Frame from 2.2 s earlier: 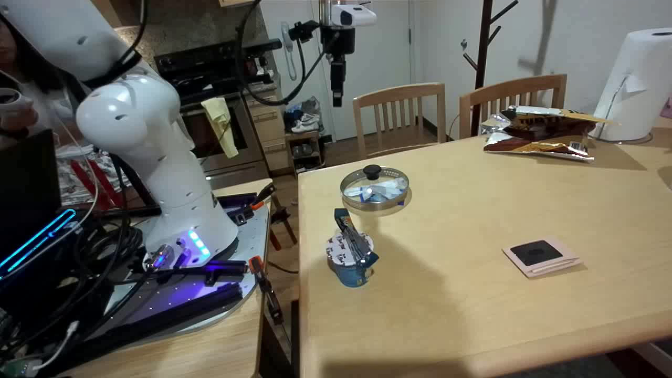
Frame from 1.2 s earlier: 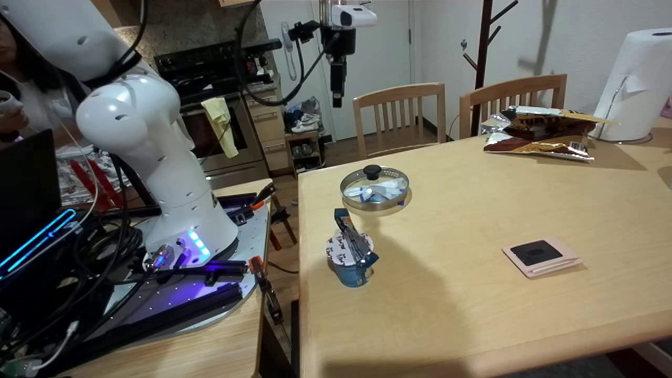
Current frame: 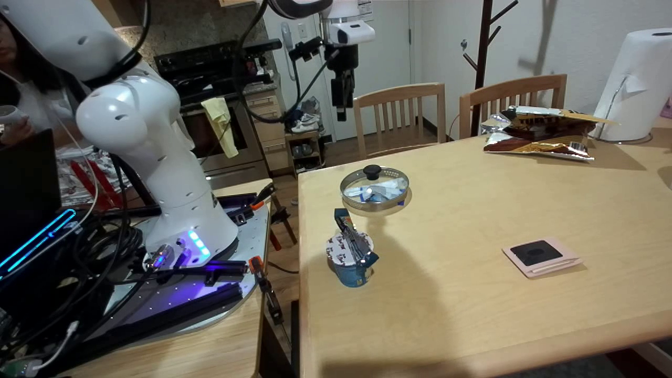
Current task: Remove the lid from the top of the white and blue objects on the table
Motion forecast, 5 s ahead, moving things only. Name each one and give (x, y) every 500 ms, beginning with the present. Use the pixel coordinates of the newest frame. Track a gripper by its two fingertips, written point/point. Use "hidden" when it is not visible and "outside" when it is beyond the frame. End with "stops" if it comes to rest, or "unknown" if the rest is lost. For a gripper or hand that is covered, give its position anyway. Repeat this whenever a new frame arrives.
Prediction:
glass pot lid with black knob: (375, 188) (375, 188) (375, 188) (375, 188) (375, 188) (375, 188) (375, 188) (375, 189) (375, 187) (380, 188) (393, 185)
gripper: (342, 120)/(349, 109) (349, 136)/(352, 126) (363, 138)/(364, 127) (366, 145)/(366, 134) (370, 156)/(371, 144) (377, 163)/(378, 151) (373, 175)/(375, 162) (369, 179)/(372, 166) (369, 179)/(372, 170) (372, 180)/(375, 171) (388, 174)/(392, 166)

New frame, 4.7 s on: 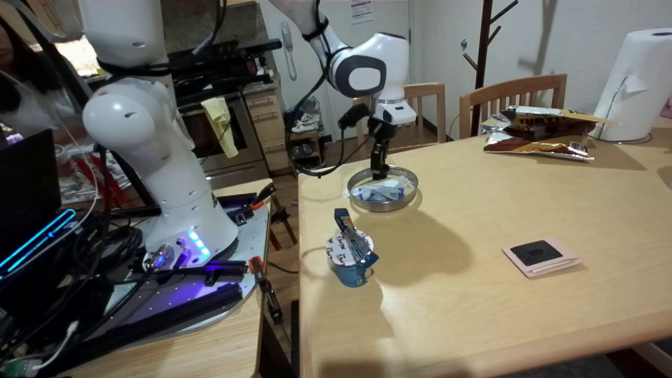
glass pot lid with black knob: (382, 188) (398, 183) (415, 178) (432, 164) (438, 163) (445, 163) (450, 163) (450, 163) (450, 163) (446, 154) (442, 144)
gripper: (376, 179)/(380, 171) (392, 172)/(396, 164) (409, 168)/(412, 160) (426, 152)/(428, 145) (439, 151)/(439, 144) (444, 151)/(444, 145) (445, 151)/(444, 144) (445, 151)/(445, 144) (443, 152)/(444, 146) (442, 149)/(442, 143) (437, 134)/(437, 128)

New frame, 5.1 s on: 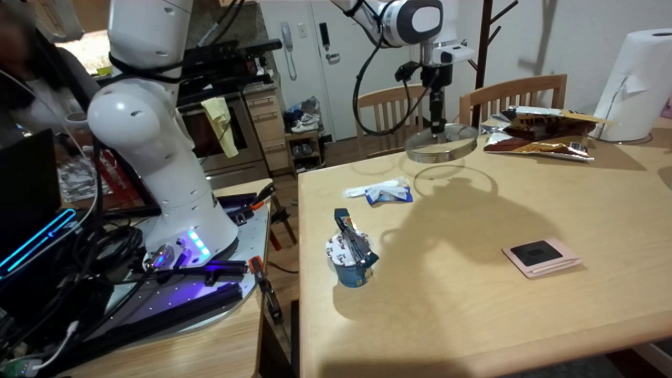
glass pot lid with black knob: (441, 143) (434, 140) (429, 134) (431, 132) (434, 134) (435, 138) (436, 154) (437, 171) (439, 175) stops
gripper: (435, 133)/(435, 127) (427, 131)/(428, 126) (423, 123)/(424, 118) (426, 118)/(428, 114) (429, 121)/(431, 117) (431, 123)/(432, 118) (435, 135)/(435, 128) (433, 158)/(434, 151) (434, 170)/(435, 162) (439, 167)/(440, 159) (438, 166)/(440, 158)

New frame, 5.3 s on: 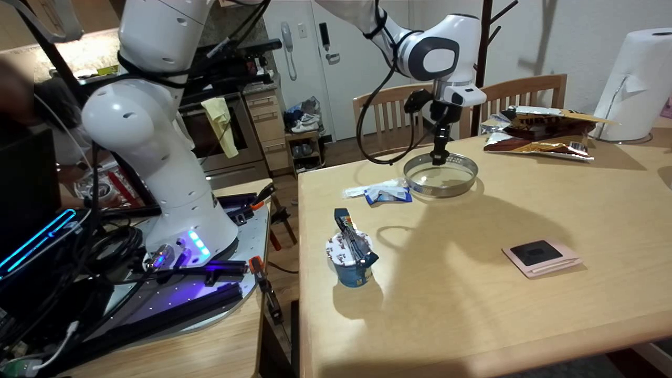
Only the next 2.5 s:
gripper: (436, 165)/(437, 157) (434, 162)/(437, 151) (435, 161)/(439, 147) (420, 153)/(428, 140) (397, 140)/(407, 128) (380, 145)/(387, 134)

